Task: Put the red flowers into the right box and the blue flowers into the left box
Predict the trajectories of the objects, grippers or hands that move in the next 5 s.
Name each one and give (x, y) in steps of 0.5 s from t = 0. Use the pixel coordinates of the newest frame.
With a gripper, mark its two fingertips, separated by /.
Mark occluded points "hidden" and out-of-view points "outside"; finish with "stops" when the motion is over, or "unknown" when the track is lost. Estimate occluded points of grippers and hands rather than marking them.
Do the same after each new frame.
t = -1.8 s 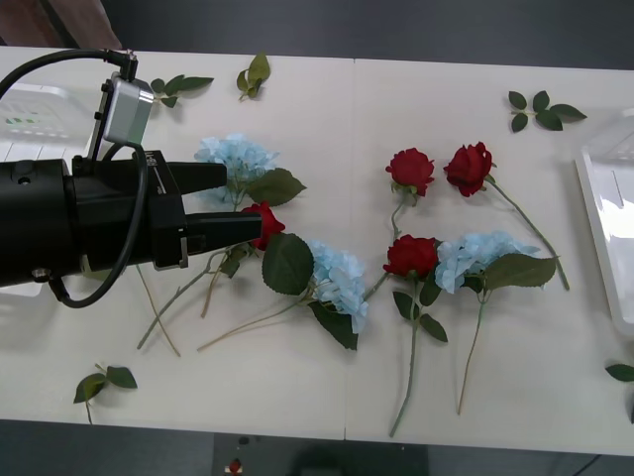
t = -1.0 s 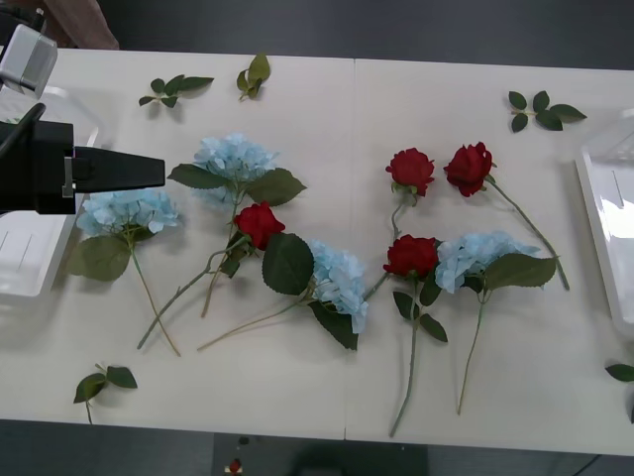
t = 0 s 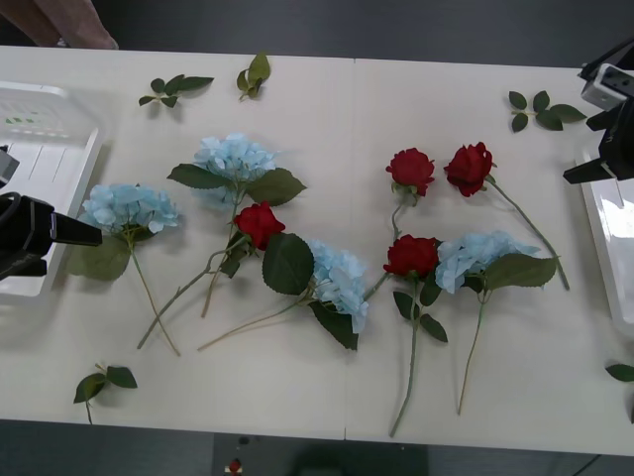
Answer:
blue hydrangea: (126, 241) (126, 241) (126, 241) (126, 241) (126, 241) (126, 242) (127, 243) (128, 245) (63, 175) (11, 126) (6, 159)
red rose with bare stem: (495, 195) (495, 195) (495, 195) (495, 195) (495, 195) (495, 195) (495, 195) (495, 195) (497, 179) (499, 167) hidden
robot's left gripper: (95, 239)/(48, 266) (101, 255)/(50, 280) (115, 244)/(66, 267) (135, 242)/(88, 263) (152, 258)/(103, 273) (156, 254)/(107, 267) (144, 266)/(121, 271) (132, 268)/(131, 268) (101, 209)/(101, 209) outside outside
robot's right gripper: (571, 172)/(591, 126) (527, 191)/(548, 146) (502, 217)/(525, 178) (494, 228)/(523, 196) (493, 228)/(523, 196) (486, 225)/(517, 194) (485, 229)/(516, 198) (491, 227)/(515, 204) (499, 210)/(500, 210) (514, 172)/(515, 172) (623, 150)/(623, 150)

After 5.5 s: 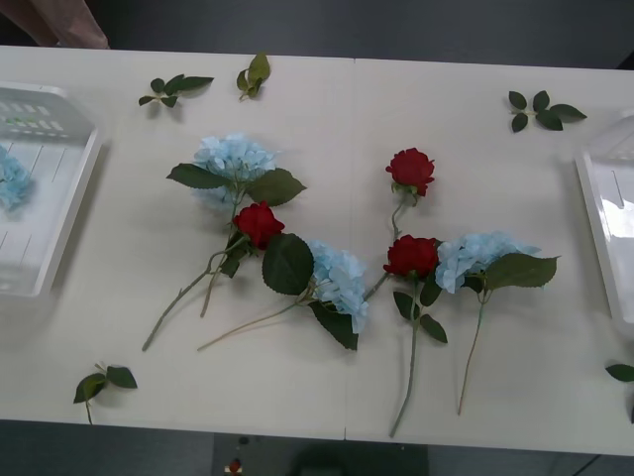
red rose with leaves: (231, 257) (231, 257) (231, 257) (231, 257) (231, 257) (231, 257) (231, 257) (231, 257) (231, 257) (235, 247) (242, 232)
robot's left gripper: outside outside (56, 135)/(8, 145) (149, 143)/(109, 152) (202, 175)/(162, 176) (203, 220)/(162, 206) (219, 250)/(179, 226) (237, 273)/(200, 243) (250, 271)/(214, 242) (235, 262)/(227, 255) (233, 247)/(233, 247)
robot's right gripper: outside outside outside outside outside (587, 204)/outside (499, 255)/(554, 260) (476, 304)/(533, 305) (471, 333)/(528, 333) (460, 333)/(514, 335) (449, 324)/(501, 328)

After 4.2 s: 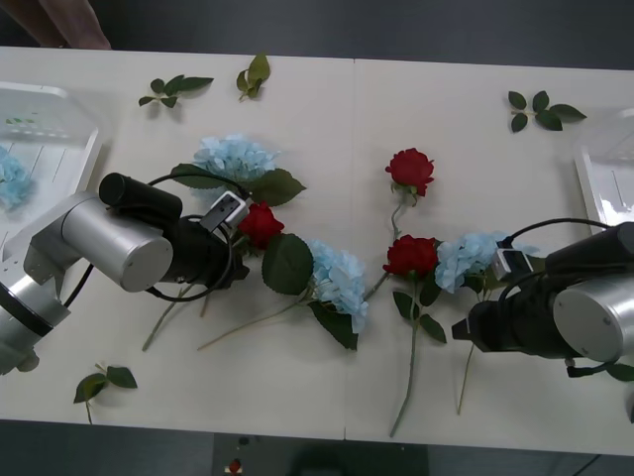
red rose with leaves: (231, 257) (238, 241) (245, 225) (259, 205) (267, 175) (266, 129) (294, 89) (377, 60) (466, 50) (492, 51) (495, 50)
robot's left gripper: (246, 271)/(219, 249) (230, 258)/(229, 257) (237, 241)/(237, 241) (260, 211)/(260, 211) (267, 172)/(266, 172) (258, 130)/(258, 131) (291, 88)/(291, 89) (375, 57)/(375, 58) (471, 25)/(470, 25) (493, 32)/(492, 33) (494, 35)/(494, 35)
robot's right gripper: (458, 332)/(514, 332) (457, 331)/(510, 334) (453, 324)/(499, 328) (476, 326)/(476, 326) (488, 312)/(488, 312) (474, 308)/(515, 310) (485, 298)/(530, 282) (505, 290)/(530, 259) (501, 229)/(515, 209) (559, 178)/(573, 171) (594, 153)/(607, 151)

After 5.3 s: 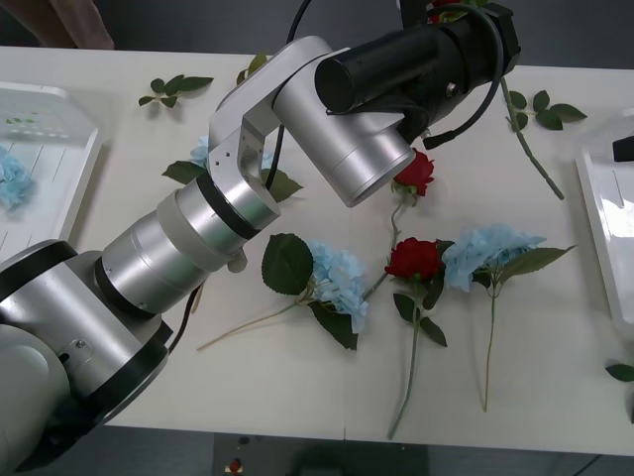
red rose with leaves: (487, 58) (487, 58) (486, 58) (486, 59) (511, 58) (563, 54) hidden hidden hidden hidden (627, 188)
robot's left gripper: (494, 35)/(494, 35) (494, 35)/(494, 35) (494, 35)/(494, 35) (494, 35)/(494, 35) (513, 26)/(476, 44) (535, 15)/(459, 52) (527, 5)/(451, 46) (383, 8)/(319, 51) (271, 173)/(220, 183) (216, 227)/(160, 228) (210, 233)/(156, 236)
robot's right gripper: (618, 148)/(631, 148) (551, 133)/(566, 133) (499, 140)/(511, 142) (501, 144)/(501, 144) (496, 146)/(497, 146) (551, 126)/(551, 126) outside outside outside outside outside

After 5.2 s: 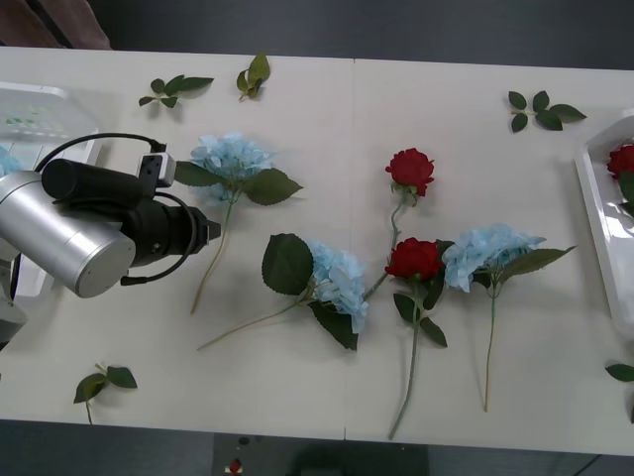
blue hydrangea: (232, 193) (232, 193) (232, 193) (232, 193) (232, 193) (234, 196) (225, 176) (177, 151) (89, 157) (2, 164) (4, 194)
blue hydrangea: (494, 279) (494, 279) (494, 279) (494, 279) (494, 279) (494, 279) (495, 276) (496, 251) (495, 198) (494, 144) (477, 76)
robot's left gripper: (216, 230)/(163, 230) (237, 212)/(188, 212) (254, 197)/(206, 194) (254, 198)/(207, 194) (256, 199)/(220, 196) (240, 201)/(240, 201) (237, 185)/(237, 185) (173, 145)/(173, 145) outside outside outside
robot's right gripper: outside (625, 207)/outside (539, 253)/(592, 269) (492, 300)/(549, 306) (473, 314)/(528, 315) (466, 324)/(520, 324) (484, 324)/(496, 324) (500, 302)/(500, 302) (516, 264)/(516, 264) (492, 202)/(492, 202) (459, 143)/(459, 143)

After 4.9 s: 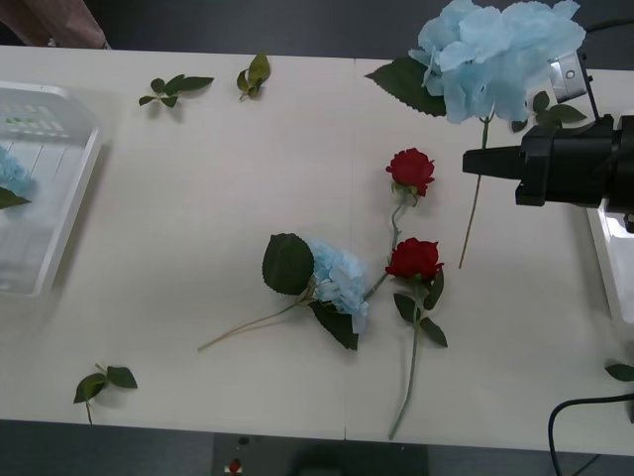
blue hydrangea: (3, 183) (7, 218) (7, 218) (7, 218) (7, 218) (7, 218) hidden hidden (7, 218) stops
blue hydrangea: (483, 91) (454, 40) (393, 24) (376, 20) (376, 20) (376, 20) (376, 20) (371, 21) (330, 18) (239, 14) (101, 21)
robot's left gripper: outside outside (25, 132)/outside (115, 90)/(91, 110) (264, 99)/(230, 106) (347, 139)/(306, 137) (380, 167)/(347, 161) (364, 168)/(364, 168) (356, 165)/(356, 165) (272, 129)/(272, 129) (72, 139)/(72, 139)
robot's right gripper: (465, 159)/(465, 159) (426, 98)/(426, 98) (351, 68)/(351, 68) (344, 68)/(344, 68) (344, 68)/(344, 68) (344, 68)/(344, 68) (344, 68)/(344, 68) (344, 68)/(344, 68) (343, 67)/(345, 68) stops

